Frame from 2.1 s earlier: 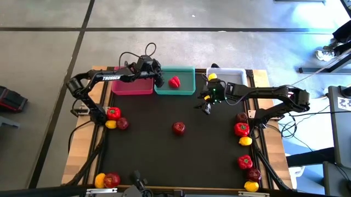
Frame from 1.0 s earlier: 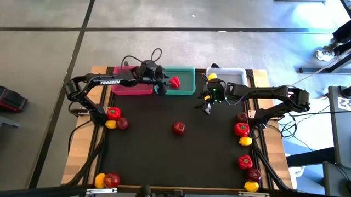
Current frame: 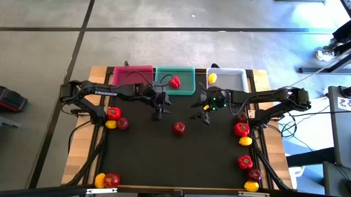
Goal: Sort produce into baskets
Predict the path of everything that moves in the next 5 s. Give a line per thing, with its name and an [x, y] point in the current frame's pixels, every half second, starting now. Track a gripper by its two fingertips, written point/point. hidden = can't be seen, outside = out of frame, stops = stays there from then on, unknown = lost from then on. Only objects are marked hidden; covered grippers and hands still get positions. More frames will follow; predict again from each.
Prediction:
left gripper: [171, 113]/[172, 104] [173, 119]/[175, 109] [176, 125]/[178, 114] [179, 131]/[182, 119] [179, 133]/[182, 120] [179, 134]/[182, 120] [178, 135]/[182, 121] [177, 135]/[182, 123] [177, 134]/[182, 123] [176, 133]/[181, 121] [175, 131]/[180, 120]
right gripper: [190, 118]/[191, 107] [191, 125]/[192, 113] [193, 132]/[193, 118] [195, 139]/[194, 124] [194, 138]/[194, 123] stops

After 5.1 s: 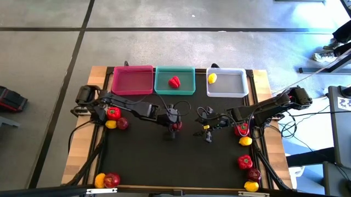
red apple: [176, 125] [172, 122] [169, 117] [165, 109] [157, 99] [145, 89] [142, 80] [141, 74] [143, 78] stops
left gripper: [175, 131]/[179, 120] [171, 127]/[175, 116] [168, 123]/[172, 112] [164, 115]/[167, 104] [157, 105]/[159, 94] [146, 94]/[144, 84] [144, 85]/[140, 75] [145, 78]/[139, 69] [147, 81]/[141, 73] stops
right gripper: [193, 135]/[194, 121] [193, 135]/[194, 121] [193, 135]/[194, 121] [193, 135]/[194, 121] [193, 135]/[194, 121] [193, 135]/[194, 121] [193, 133]/[194, 118] [192, 130]/[194, 115] [191, 126]/[194, 112] stops

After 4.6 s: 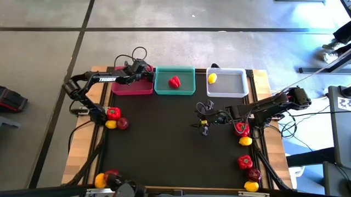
left gripper: [148, 84]/[141, 76] [148, 84]/[141, 76] [150, 84]/[140, 74] [150, 78]/[141, 68] [150, 77]/[143, 66] [156, 96]/[154, 85] [155, 113]/[153, 103] [139, 120]/[142, 113] [125, 126]/[132, 118] [120, 129]/[127, 119] [119, 129]/[127, 120]

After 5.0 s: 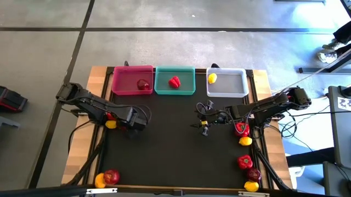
dark red apple: [122, 124] [123, 124] [123, 124] hidden hidden hidden hidden [123, 77] [122, 82] [122, 85] [122, 86]
left gripper: [119, 129]/[127, 120] [119, 129]/[127, 120] [120, 129]/[127, 120] [125, 125]/[132, 117] [127, 115]/[134, 106] [127, 103]/[130, 95] [127, 92]/[125, 84] [126, 82]/[120, 73] [126, 86]/[120, 78] [125, 90]/[119, 81] [126, 91]/[118, 81]

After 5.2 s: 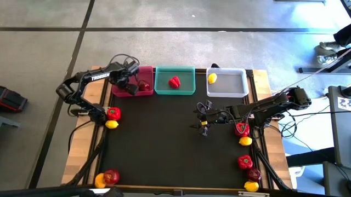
left gripper: [127, 91]/[118, 81] [128, 87]/[120, 77] [128, 93]/[121, 84] [121, 106]/[115, 97] [117, 113]/[109, 105] [118, 115]/[108, 109] stops

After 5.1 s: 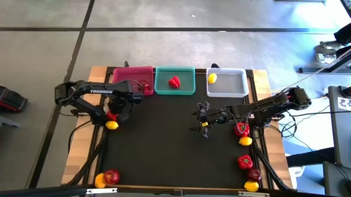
red bell pepper: [113, 114] [131, 104] [150, 110] [167, 117] [170, 123] [170, 123] [171, 123] [172, 124] [172, 109] [170, 86] [166, 72]
left gripper: [118, 117]/[108, 111] [133, 110]/[130, 99] [149, 116]/[151, 105] [164, 123]/[169, 112] [166, 128]/[172, 117] [167, 128]/[172, 117] [168, 129]/[173, 117] [169, 129]/[174, 118] [170, 115]/[174, 103] [171, 92]/[170, 80] [168, 77]/[163, 67]
right gripper: [189, 129]/[191, 114] [189, 128]/[191, 113] [184, 127]/[186, 112] [179, 125]/[182, 112] [176, 119]/[179, 113] [176, 117]/[178, 113] [176, 117]/[178, 115] stops

